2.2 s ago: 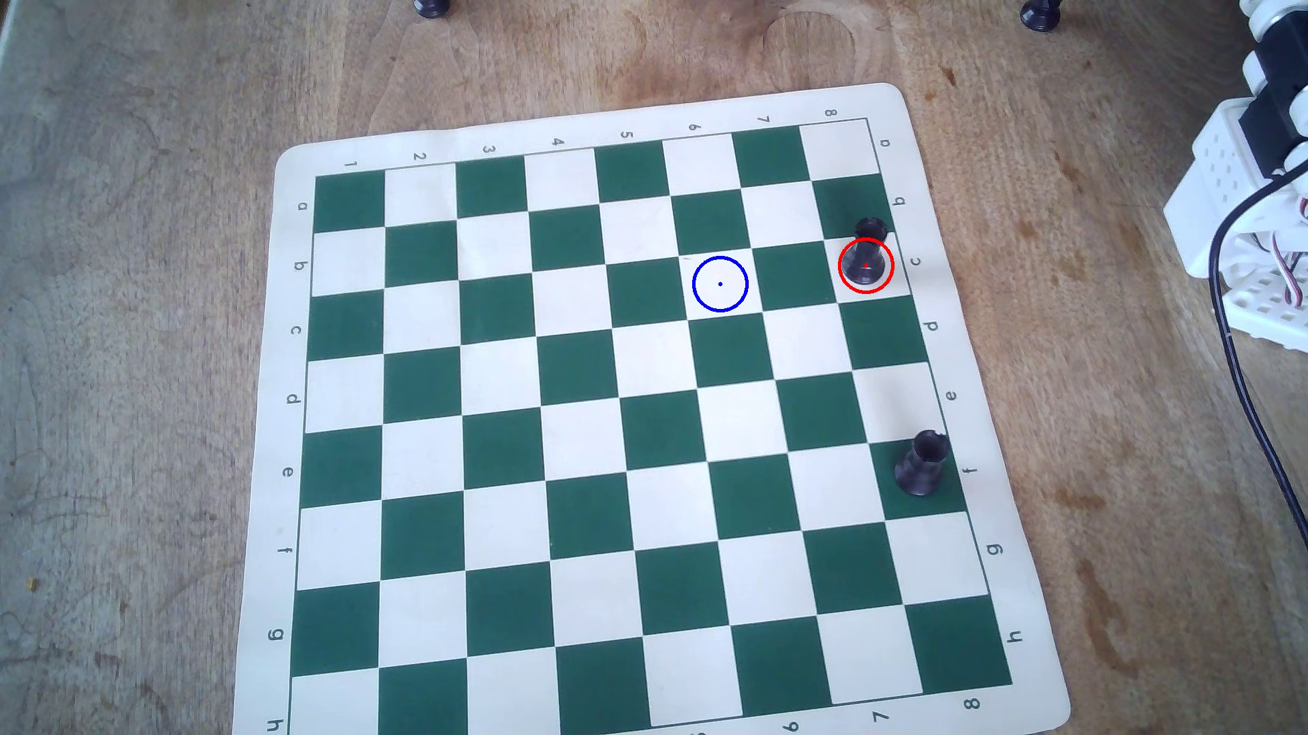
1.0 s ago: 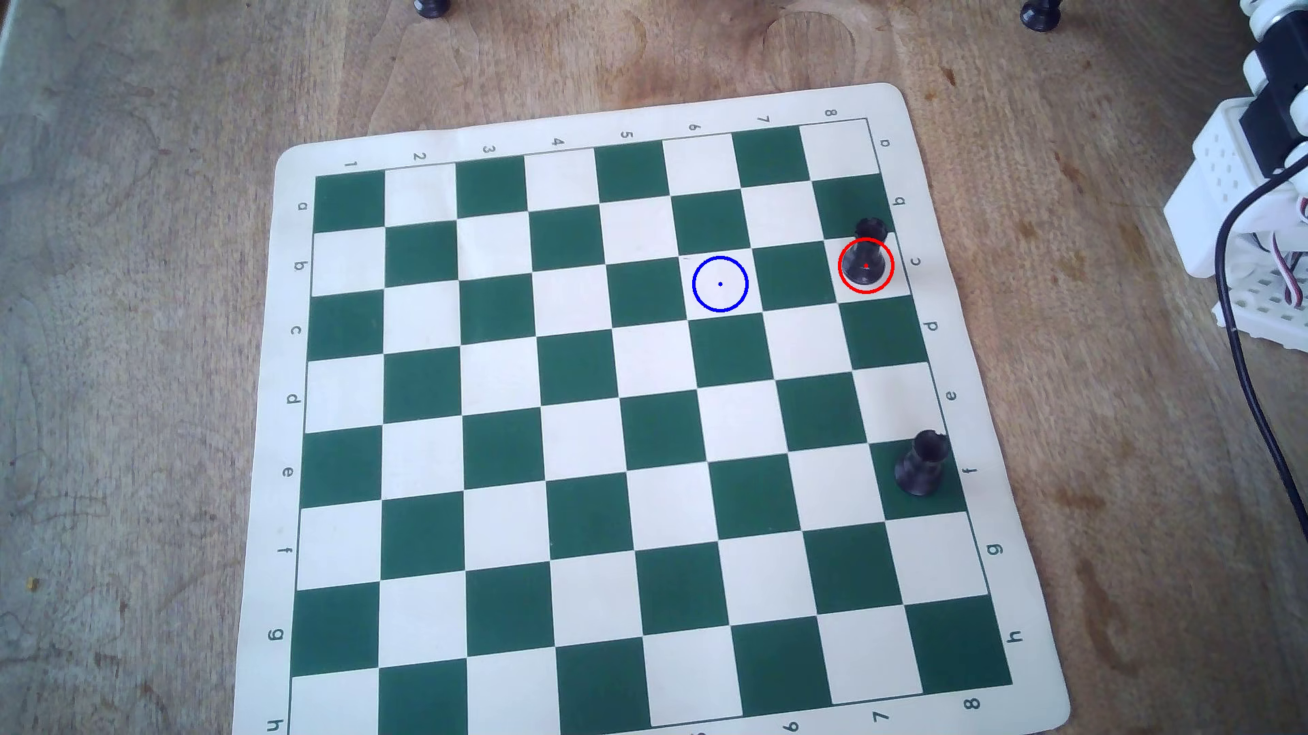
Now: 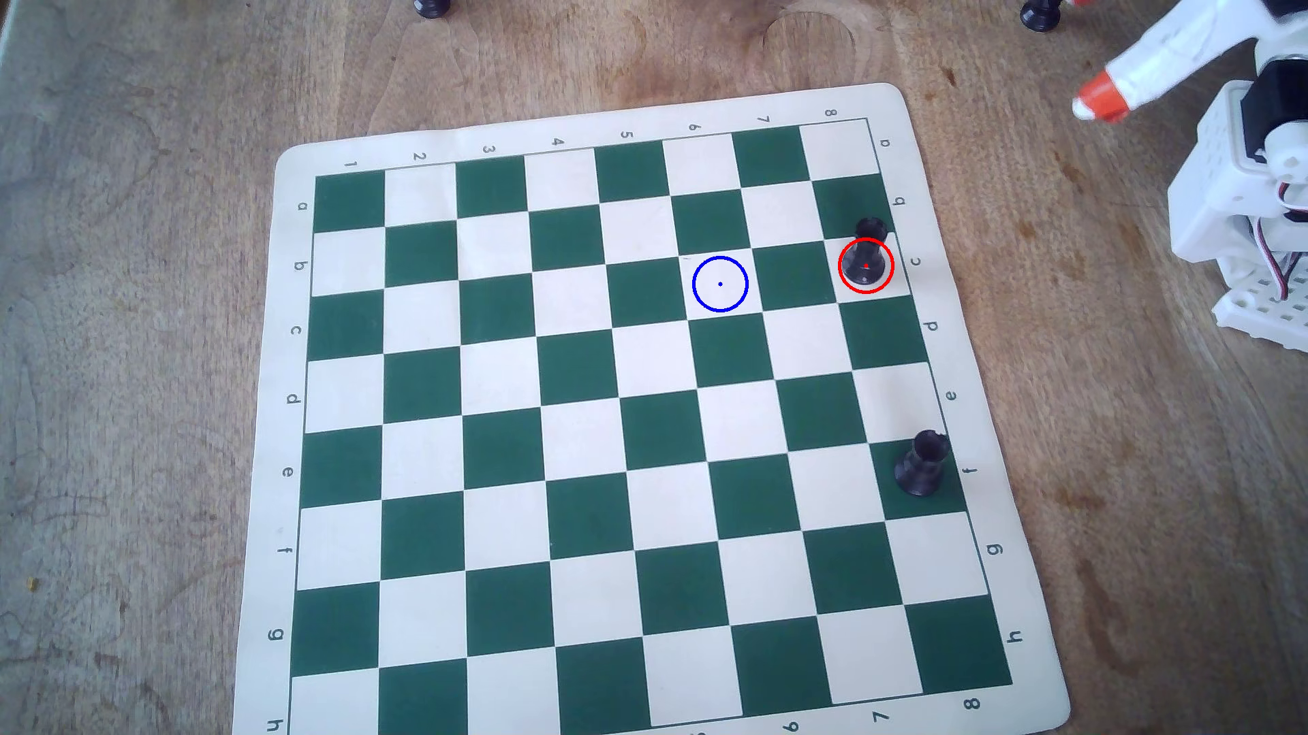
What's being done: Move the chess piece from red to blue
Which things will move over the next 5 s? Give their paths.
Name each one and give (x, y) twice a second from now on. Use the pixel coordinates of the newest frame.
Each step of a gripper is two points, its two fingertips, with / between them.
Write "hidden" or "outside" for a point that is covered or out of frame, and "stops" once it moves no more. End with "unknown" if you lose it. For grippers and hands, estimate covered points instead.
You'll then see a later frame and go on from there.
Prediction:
black chess rook: (867, 251) (867, 251) (867, 251) (867, 251) (867, 250) (867, 246) (864, 201) (853, 100) (755, 192) (738, 271) (739, 277)
gripper: (1046, 14)/(1046, 91) (1036, 108)/(1050, 205) (943, 208)/(939, 283) (859, 236)/(848, 301) (854, 234)/(843, 298) (842, 222)/(834, 260) (844, 221)/(842, 230) (862, 80)/(860, 90) (736, 157)/(733, 167) (723, 265)/(720, 275) (711, 242)/(707, 252)

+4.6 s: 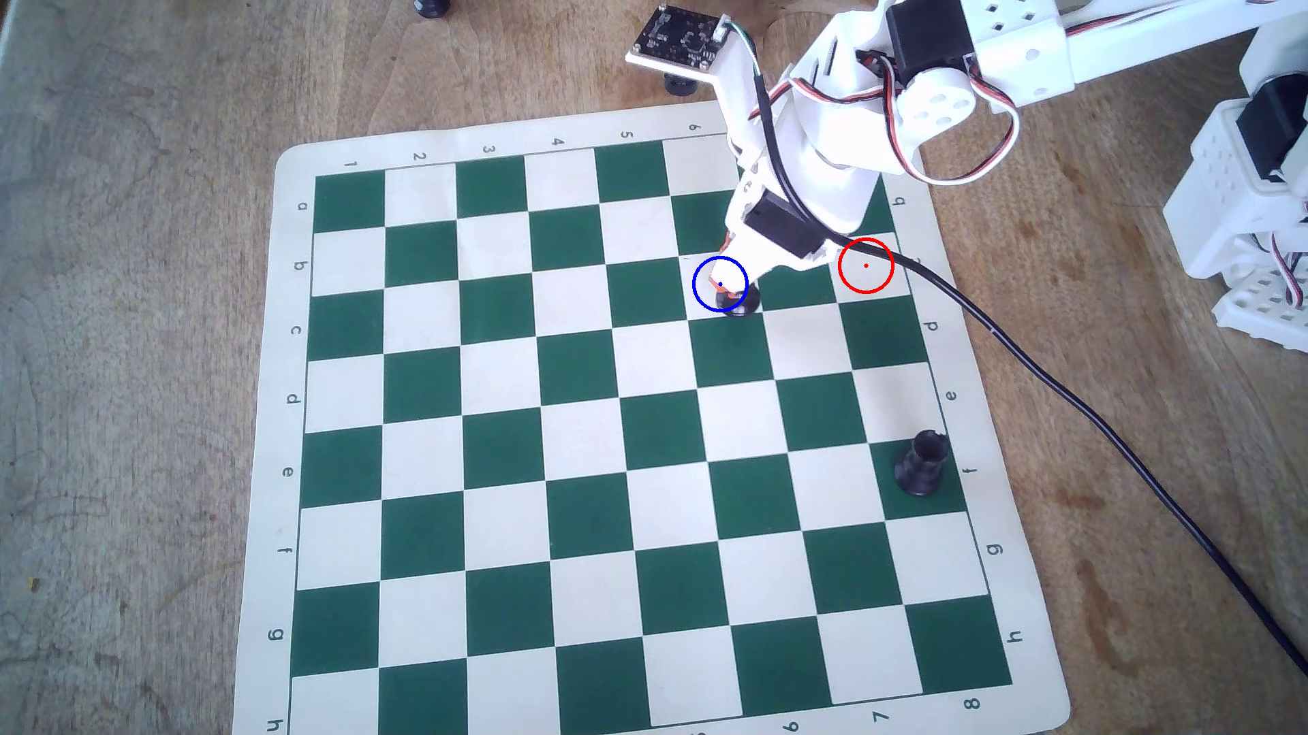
gripper: (719, 269)/(717, 278) (712, 240)/(708, 249) (717, 249)/(714, 258) (707, 246)/(703, 255) (715, 258)/(692, 324) (785, 207)/(772, 295) (964, 197)/(968, 219) outside outside outside outside

